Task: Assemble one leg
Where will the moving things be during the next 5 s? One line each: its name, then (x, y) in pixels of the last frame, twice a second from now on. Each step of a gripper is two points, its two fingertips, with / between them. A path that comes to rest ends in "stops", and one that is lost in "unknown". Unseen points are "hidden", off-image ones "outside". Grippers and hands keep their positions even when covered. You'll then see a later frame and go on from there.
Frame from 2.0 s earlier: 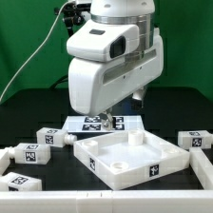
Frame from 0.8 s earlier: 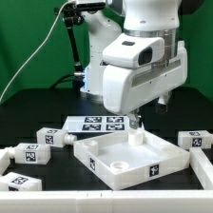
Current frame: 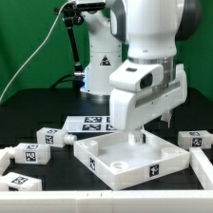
white square tabletop: (130, 157) (130, 157) (131, 160) (128, 163) (122, 166) (124, 167) (143, 170) (150, 172) stops
gripper: (143, 144)/(162, 133) (143, 152)/(162, 140) (149, 147)/(156, 143) (149, 146)/(151, 145) (133, 148)/(134, 146) (132, 149)/(133, 148) (137, 150)/(137, 149) (141, 153)/(141, 152) (136, 143)/(137, 136) (129, 132)/(139, 121) (121, 125)/(149, 119)

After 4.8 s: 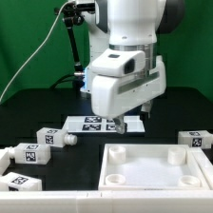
gripper: (123, 130)/(143, 121) (129, 122)/(161, 118) (129, 119)/(161, 120) (140, 117)/(163, 124) (151, 114)/(156, 125) (150, 116)/(154, 126) (155, 122)/(159, 131) (150, 123)/(155, 133) (166, 122)/(174, 134) (174, 123)/(182, 134) (179, 124)/(191, 133)

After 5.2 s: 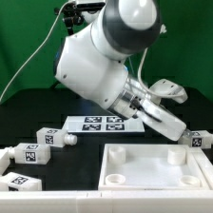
white table leg with tags: (198, 139) (196, 139) (195, 138) (185, 137) (177, 113) (170, 120) (180, 104) (194, 106) (202, 106) (198, 111) (190, 118)
gripper: (177, 126)/(188, 136) (184, 132)/(197, 142) (185, 135)/(193, 142) (173, 135)/(178, 140) (166, 112)/(171, 115) (157, 115)/(164, 118) (172, 99)/(184, 101) (187, 99)/(202, 100) (198, 97)/outside (173, 103)/(191, 103) (168, 109)/(186, 109)

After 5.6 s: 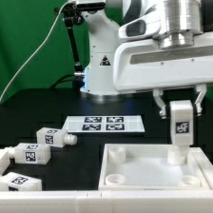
white table leg with tags: (181, 127) (185, 135) (189, 144) (193, 152) (193, 157) (194, 161) stops
gripper: (173, 116)/(192, 114) (162, 123)/(181, 122) (185, 133)/(204, 131) (183, 139)/(202, 138) (182, 145)/(200, 144) (184, 149)/(202, 148) (175, 135)/outside (170, 126)/outside (168, 132)/(211, 130) (171, 140)/outside (179, 140)/(204, 140)

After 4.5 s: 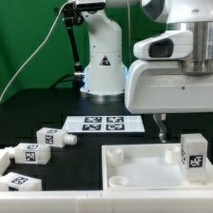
gripper: (171, 140)/outside (179, 140)/(204, 140) (182, 140)/(201, 140) (186, 139)/(204, 142) (192, 138)/(205, 143) (185, 139)/outside (180, 143)/outside (176, 146)/outside (179, 147)/(210, 144) (186, 146)/(204, 145) (186, 146)/(205, 148)

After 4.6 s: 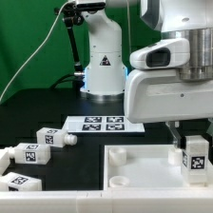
gripper: (185, 146)/(204, 145) (185, 145)/(203, 148) (188, 143)/(199, 149) (178, 142)/outside (172, 145)/outside (174, 148)/outside (185, 147)/(202, 145) (185, 147)/(204, 147) (187, 145)/(204, 149) (191, 144)/(203, 150) (179, 143)/outside

